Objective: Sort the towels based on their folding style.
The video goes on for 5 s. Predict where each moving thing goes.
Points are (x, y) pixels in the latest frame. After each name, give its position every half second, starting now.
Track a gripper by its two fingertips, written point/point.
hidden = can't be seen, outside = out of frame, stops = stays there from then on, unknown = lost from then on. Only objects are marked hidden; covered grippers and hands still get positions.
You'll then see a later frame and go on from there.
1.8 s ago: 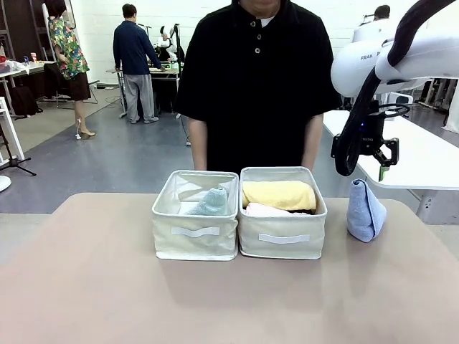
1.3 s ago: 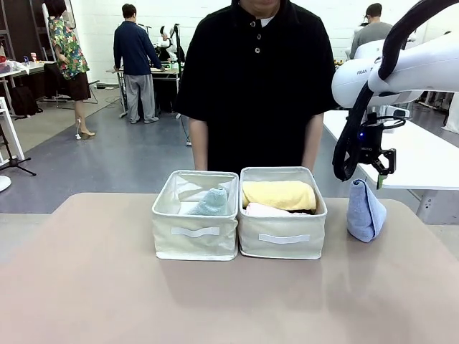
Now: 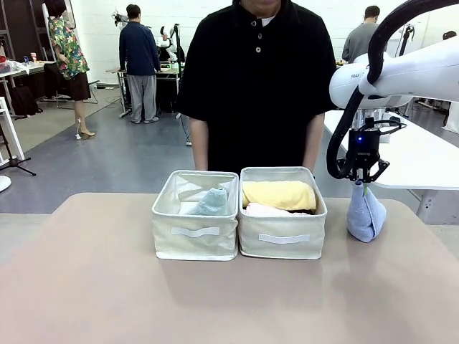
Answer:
blue folded towel: (366, 211) (398, 185) (406, 169) (399, 162) (346, 151) (292, 143) (283, 141) (242, 128) (217, 146) (211, 159) (210, 164)
robot's right gripper: (363, 196)/(358, 196) (388, 180)/(382, 179) (458, 125)/(448, 124) (441, 135)/(432, 135) (361, 122)/(353, 123) (308, 116)/(302, 118) (311, 113)/(305, 115) (270, 97)/(268, 101) (241, 115)/(240, 118) (233, 130)/(231, 133) (232, 131)/(230, 134)

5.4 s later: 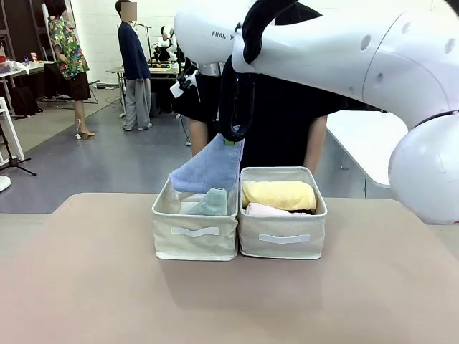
blue folded towel: (209, 168) (207, 179) (206, 188) (205, 193) (204, 198) (205, 196) stops
robot's right gripper: (232, 140)/(230, 143) (227, 153)/(225, 156) (228, 168)/(226, 171) (228, 174)/(227, 176) (227, 181)/(225, 185) (227, 175)/(223, 187) (227, 171)/(221, 187) (228, 171)/(222, 187) (241, 146)/(234, 162) (279, 130)/(269, 142) (335, 126)/(322, 140)

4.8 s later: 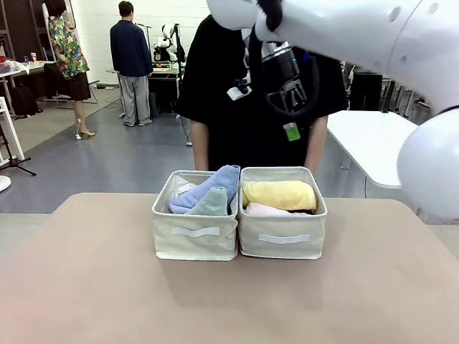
robot's right gripper: (310, 127)/(298, 139) (369, 132)/(352, 149) (411, 166)/(393, 184) (397, 168)/(380, 182) (400, 165)/(384, 180) (402, 160)/(390, 176) (402, 160)/(390, 176) (403, 158)/(394, 174) (399, 159)/(389, 174) outside outside

